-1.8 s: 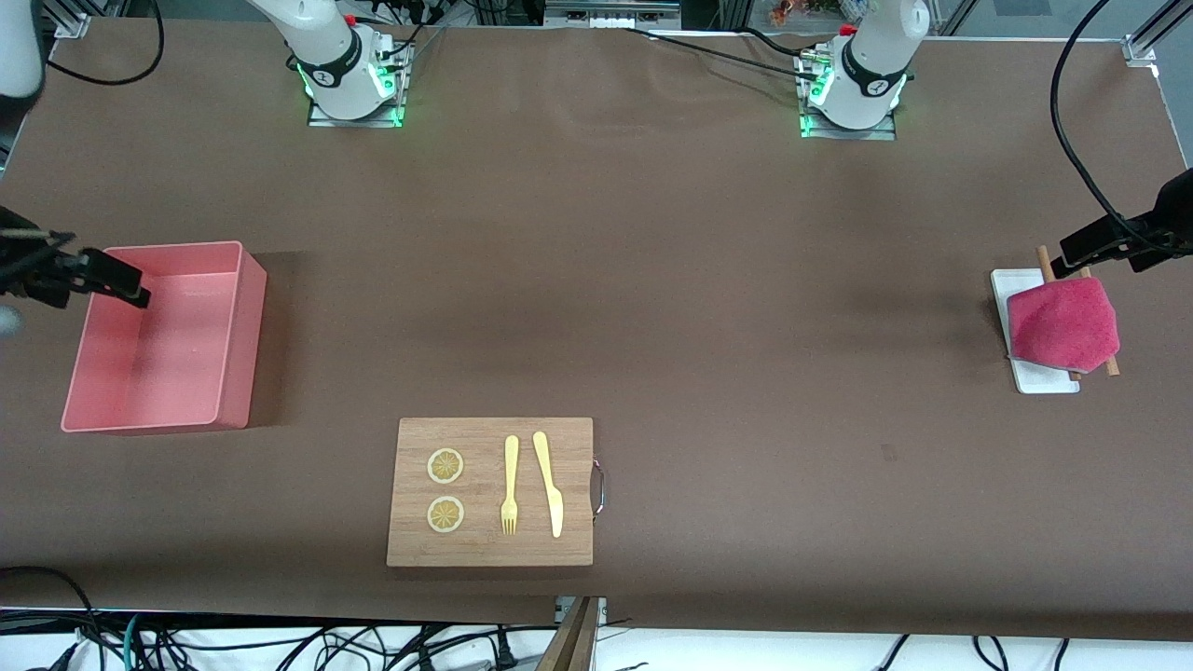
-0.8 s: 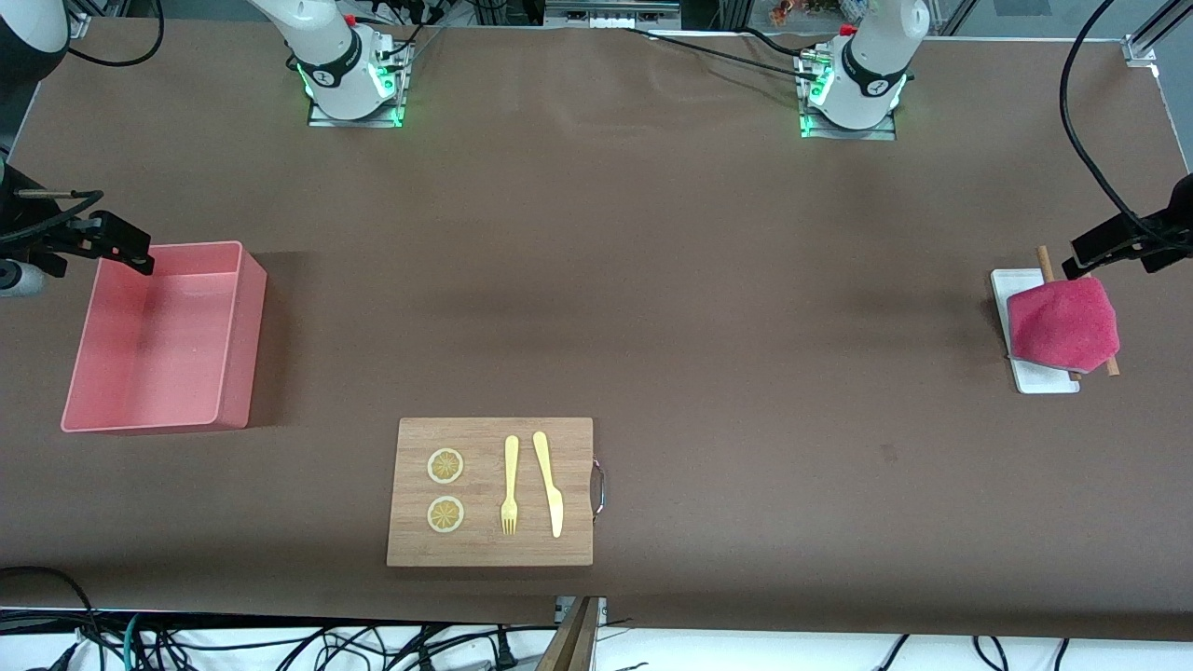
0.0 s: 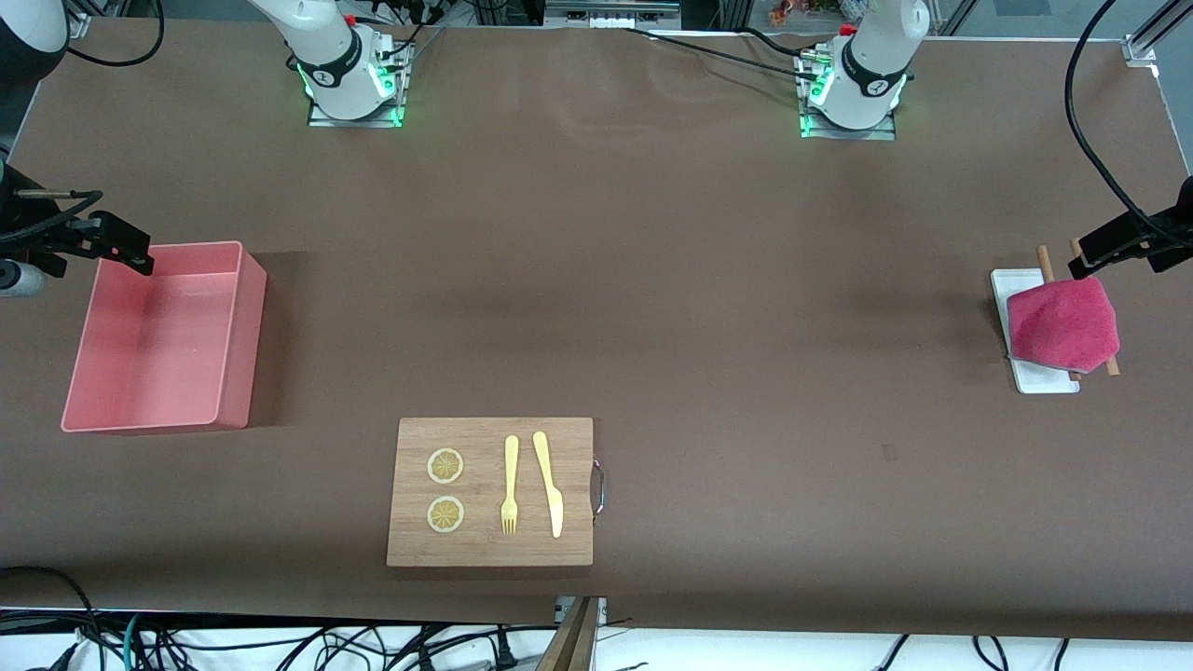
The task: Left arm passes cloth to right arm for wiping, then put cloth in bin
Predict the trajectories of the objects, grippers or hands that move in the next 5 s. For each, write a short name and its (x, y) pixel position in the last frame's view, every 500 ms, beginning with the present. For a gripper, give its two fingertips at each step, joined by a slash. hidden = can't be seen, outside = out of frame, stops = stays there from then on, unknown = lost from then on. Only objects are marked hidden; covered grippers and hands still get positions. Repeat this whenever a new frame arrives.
robot's left gripper: (1075, 272)/(1148, 264) (1075, 272)/(1148, 264) (1075, 272)/(1148, 264) (1075, 272)/(1148, 264) (1079, 279)/(1152, 271) (1082, 287)/(1147, 276) (1094, 325)/(1154, 321) (1090, 344)/(1143, 349) (1099, 348)/(1139, 352) (1107, 347)/(1132, 350) (1108, 349)/(1124, 351)
robot's right gripper: (66, 270)/(147, 269) (66, 270)/(146, 269) (67, 270)/(148, 269) (66, 270)/(147, 269) (66, 270)/(146, 269) (65, 270)/(146, 269) (65, 271)/(146, 270) (57, 271)/(137, 270) (67, 279)/(144, 279) (100, 296)/(172, 296) (169, 290)/(231, 304)

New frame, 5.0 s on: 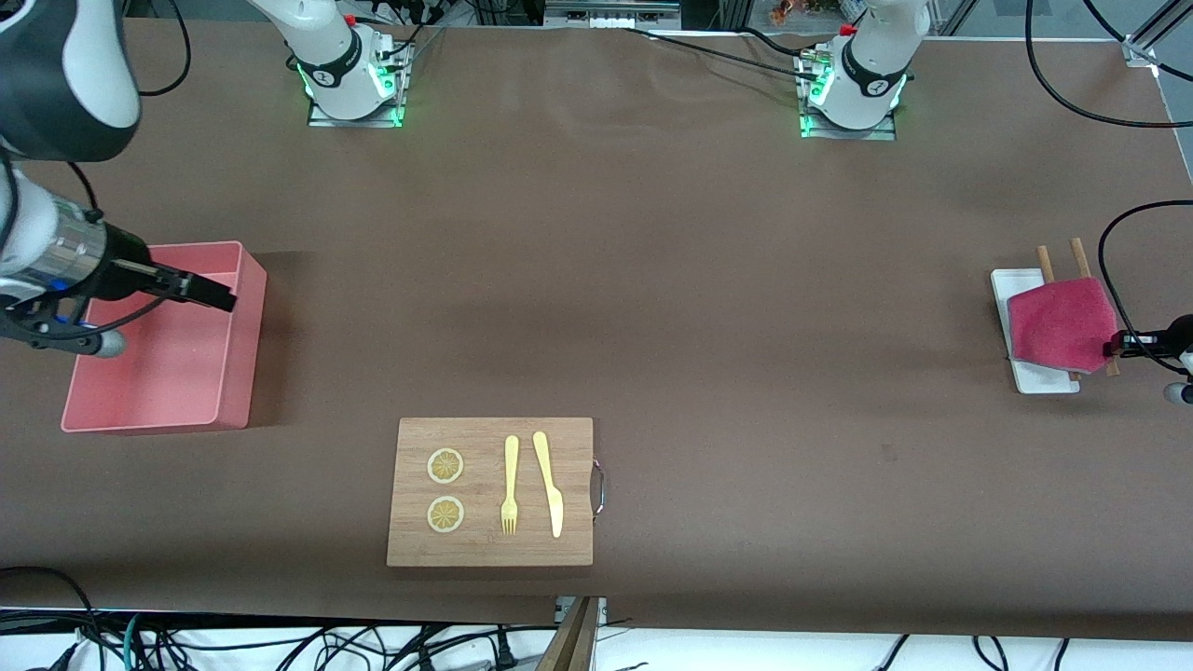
pink cloth: (1062, 324) (1063, 327) (1064, 330) (955, 338) (843, 346) (660, 294) (566, 270) (549, 274) stops
robot's left gripper: (1107, 349)/(1125, 351) (1113, 350)/(1116, 351) (1112, 353)/(1113, 353) (1084, 349)/(1085, 349) (875, 342)/(877, 343) (676, 270)/(678, 270) (574, 254)/(575, 253) stops
robot's right gripper: (164, 290)/(226, 304) (226, 286)/(285, 309) (276, 289)/(329, 321) (313, 299)/(360, 336) (358, 302)/(395, 345) (439, 308)/(468, 355) (475, 289)/(498, 340) (492, 259)/(516, 311) (500, 255)/(520, 311) (492, 268)/(511, 325) (506, 264)/(528, 318)

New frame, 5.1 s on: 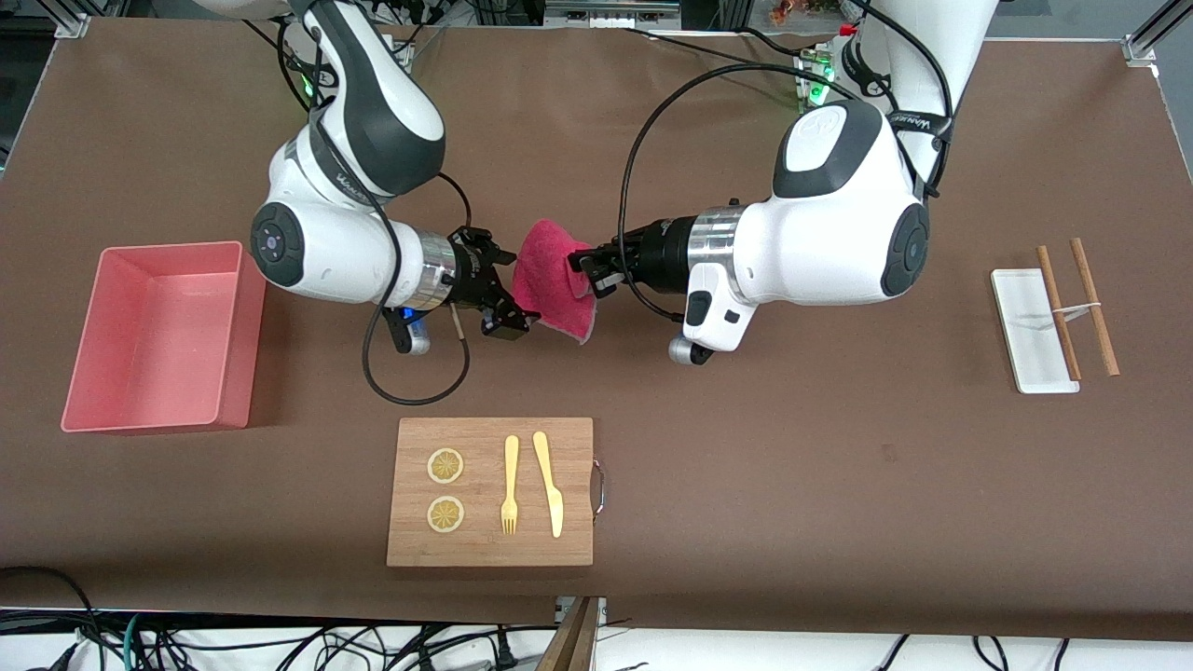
pink cloth: (554, 280) (559, 268) (559, 268) (568, 316) (556, 301) (561, 283) (551, 287) (489, 274) (403, 272) (358, 307) (448, 329)
robot's left gripper: (573, 258)/(574, 258) (576, 262)/(577, 261) (576, 262)/(577, 261) (578, 275)/(592, 264) (649, 297)/(694, 265) (700, 296)/(751, 275) (752, 307)/(799, 283) (850, 291)/(908, 277) (952, 227)/(1027, 218) (952, 241)/(1024, 235) (955, 247)/(1028, 250)
robot's right gripper: (512, 262)/(534, 317) (533, 278)/(542, 301) (536, 291)/(537, 292) (535, 292)/(536, 293) (524, 277)/(525, 278) (536, 260)/(537, 261) (530, 266)/(531, 267) (450, 256)/(451, 257) (358, 255)/(360, 256) (325, 294)/(327, 294) (432, 321)/(433, 322)

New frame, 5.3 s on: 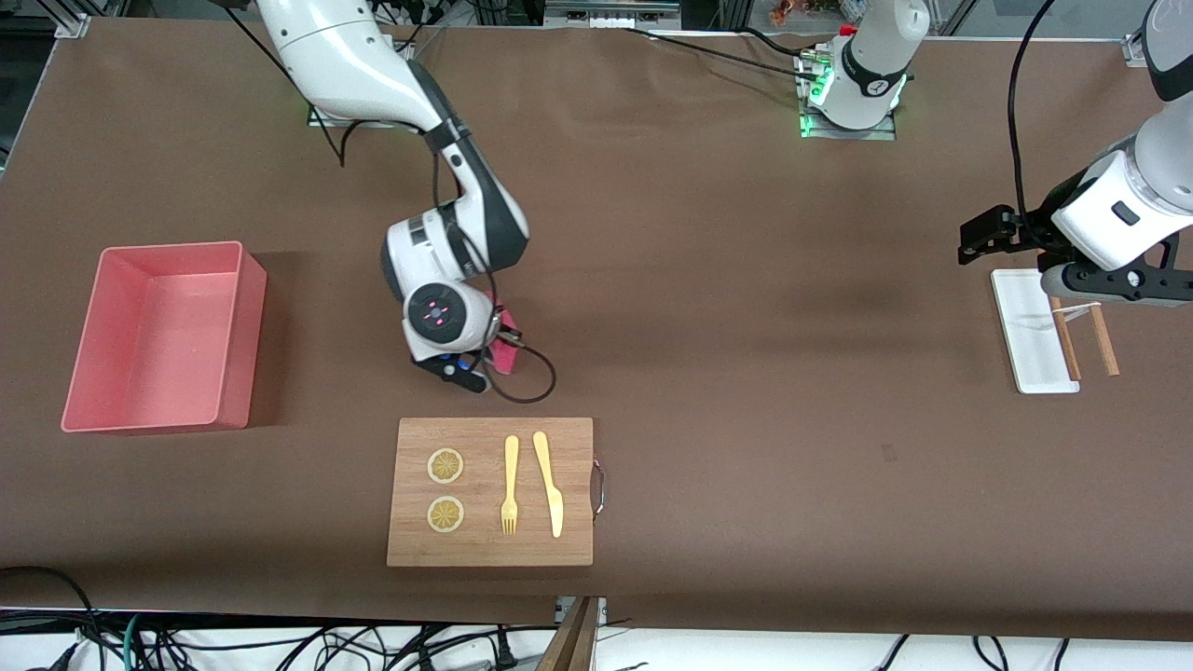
pink cloth: (496, 341) (536, 335) (489, 340) (413, 348) (390, 344) (451, 337) (450, 342) (429, 351) (284, 321) (163, 300) (134, 314)
robot's left gripper: (963, 256)/(1036, 262) (967, 245)/(1040, 257) (964, 245)/(1039, 257) (975, 263)/(1051, 275) (998, 267)/(1075, 276) (999, 266)/(1076, 276) stops
robot's right gripper: (490, 327)/(492, 327) (537, 323)/(538, 324) (454, 356)/(455, 356) (353, 360)/(354, 360) (329, 359)/(330, 359) (458, 348)/(459, 348) (517, 342)/(518, 342) (429, 340)/(430, 340) (232, 306)/(233, 306) (100, 285)/(102, 285) (79, 304)/(80, 304)

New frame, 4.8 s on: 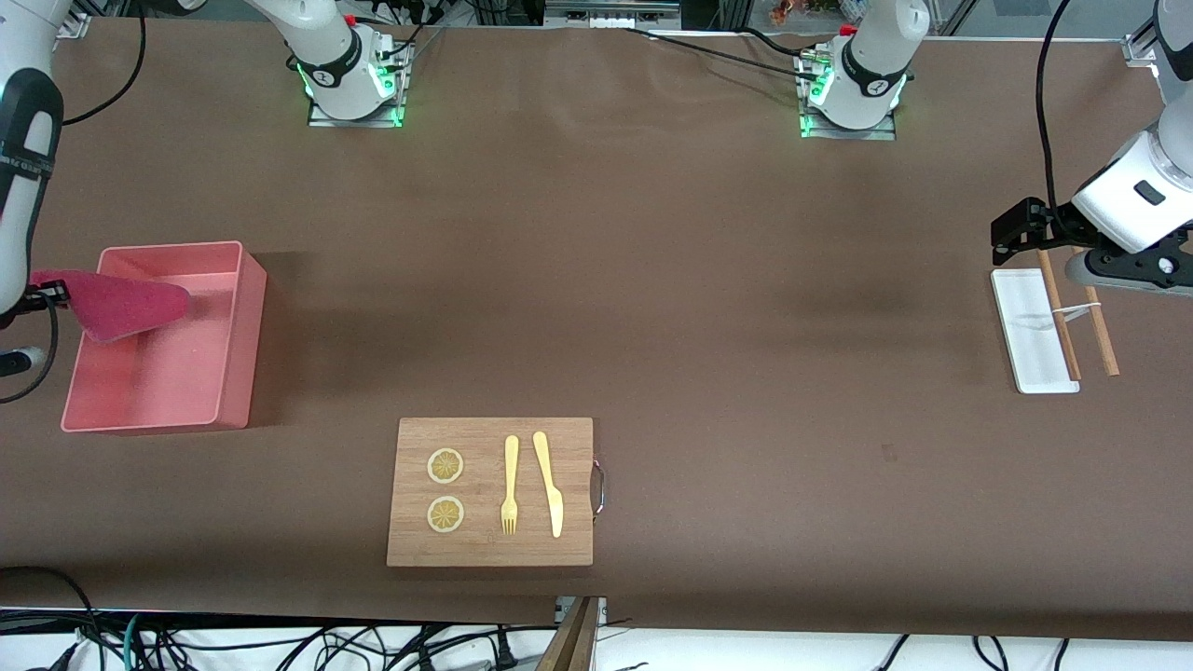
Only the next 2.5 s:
pink cloth: (117, 304) (166, 334) (181, 343) stops
robot's right gripper: (69, 296)/(70, 296) (81, 313)/(108, 308) (49, 324)/(112, 316) (22, 298)/(89, 292) outside/(70, 253) (14, 233)/(97, 231)

